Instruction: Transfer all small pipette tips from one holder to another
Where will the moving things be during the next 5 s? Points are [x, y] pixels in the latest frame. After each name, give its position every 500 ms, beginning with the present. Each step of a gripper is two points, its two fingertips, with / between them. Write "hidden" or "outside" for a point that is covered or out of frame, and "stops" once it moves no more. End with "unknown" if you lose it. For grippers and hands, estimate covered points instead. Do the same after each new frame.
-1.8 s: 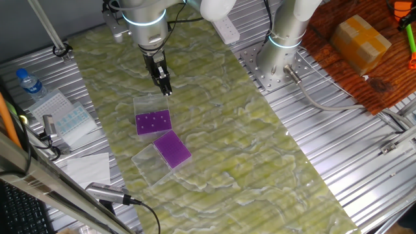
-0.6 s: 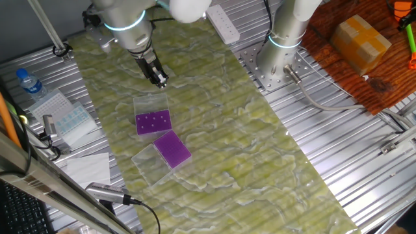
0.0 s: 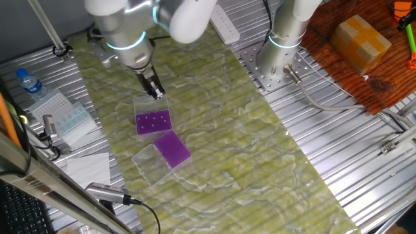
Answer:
gripper: [159, 98]/[159, 98] [157, 102]/[157, 102] [159, 91]/[159, 91] [159, 91]/[159, 91] [158, 91]/[158, 91] [157, 100]/[157, 100] [158, 123]/[155, 120] [163, 122]/[163, 122] [163, 121]/[163, 121] [165, 122]/[161, 119] [167, 122]/[163, 119]

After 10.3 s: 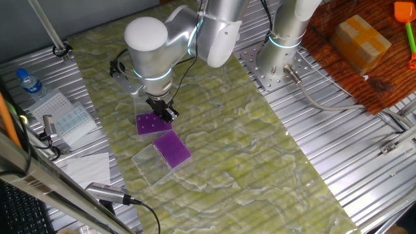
small clear pipette tip: [166, 122] [166, 122] [166, 123] [165, 126] [165, 129] [165, 131] [166, 131] [169, 132] [170, 134] stops
gripper: [166, 122]/[165, 121] [166, 121]/[165, 121] [165, 120]/[165, 119] [164, 119]/[164, 119] [164, 127]/[164, 127] [164, 130]/[163, 129] [163, 130]/[163, 130] [168, 132]/[167, 131] [170, 134]/[170, 134] stops

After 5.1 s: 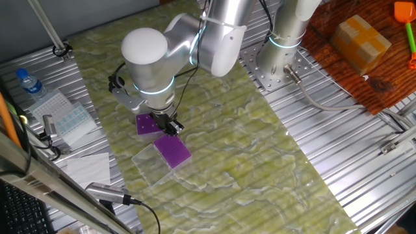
small clear pipette tip: hidden hidden hidden hidden hidden hidden [163, 116] [163, 117] [162, 116] [161, 115] [166, 127]
gripper: [170, 135]/[170, 134] [171, 134]/[171, 134] [171, 135]/[171, 134] [171, 135]/[170, 135] [169, 129]/[167, 128] [170, 121]/[164, 118] [165, 118]/[161, 116] [165, 119]/[160, 117] [164, 119]/[161, 117] [161, 115]/[161, 115] [165, 124]/[164, 124]

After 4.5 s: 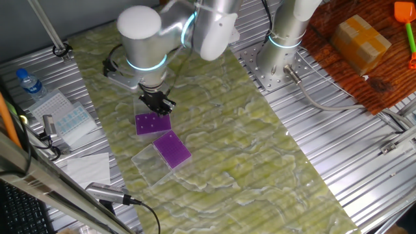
small clear pipette tip: [161, 115] [166, 127] [171, 139] [174, 144] stops
gripper: [161, 116]/[161, 116] [163, 121]/[163, 120] [169, 137]/[169, 137] [173, 143]/[173, 142] [173, 142]/[172, 142] [173, 141]/[172, 141] [173, 141]/[172, 141] [173, 142]/[172, 142] [173, 142]/[172, 142] [173, 143]/[173, 142] [174, 141]/[170, 139]

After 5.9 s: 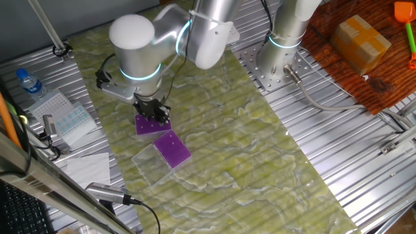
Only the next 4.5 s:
small clear pipette tip: hidden [153, 118] [154, 118] [154, 117] [154, 114] [160, 121] [171, 135] [174, 140] [177, 145] [180, 150]
gripper: [161, 123]/[151, 120] [159, 119]/[149, 116] [157, 120]/[152, 118] [157, 120]/[152, 118] [154, 116]/[153, 116] [158, 121]/[158, 120] [169, 135]/[168, 135] [178, 146]/[178, 146] stops

